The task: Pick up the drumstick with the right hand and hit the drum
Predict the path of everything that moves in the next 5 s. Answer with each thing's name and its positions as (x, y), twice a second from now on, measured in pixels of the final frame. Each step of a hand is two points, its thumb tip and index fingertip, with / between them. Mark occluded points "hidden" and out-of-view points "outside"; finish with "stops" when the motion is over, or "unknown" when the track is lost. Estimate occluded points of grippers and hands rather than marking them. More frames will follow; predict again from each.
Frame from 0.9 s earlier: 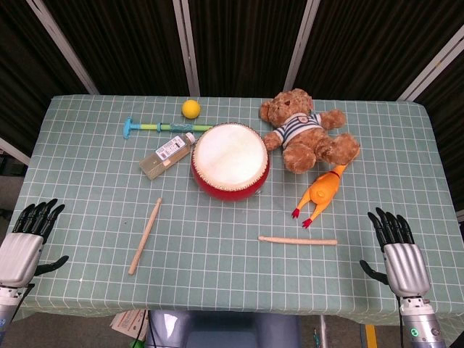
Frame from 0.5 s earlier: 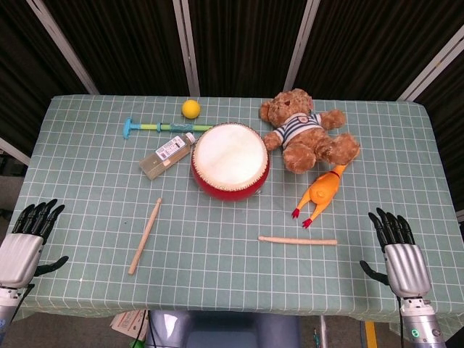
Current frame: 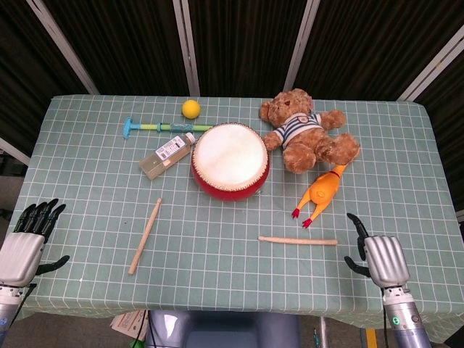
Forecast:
wooden drumstick: (298, 241) (298, 241) (298, 241) (298, 241) (298, 240) (297, 236) (296, 221) (288, 190) (271, 171) (271, 154) (273, 166)
right robot hand: (346, 257)/(348, 214) (313, 254)/(311, 231) (308, 248)/(307, 231) (310, 246)/(310, 235) (312, 244)/(312, 236) (311, 241)/(311, 232) (312, 225)/(311, 215) (306, 195)/(306, 185) (291, 175)/(290, 165) (290, 162)/(291, 152) (286, 172)/(287, 161)

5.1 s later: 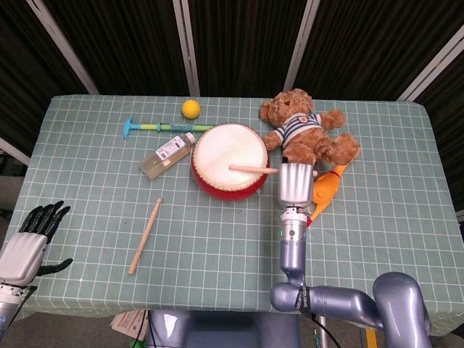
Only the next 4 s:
wooden drumstick: (273, 170) (268, 157) (275, 151) (267, 164) (257, 182) (270, 198) (296, 234) (300, 245) (298, 239)
right robot hand: (285, 175)/(286, 164) (282, 167)/(285, 157) (285, 163)/(289, 155) (280, 172)/(281, 163) (269, 184)/(267, 173) (287, 200)/(285, 188) (312, 238)/(311, 226) (316, 249)/(315, 237) (318, 249)/(313, 223)

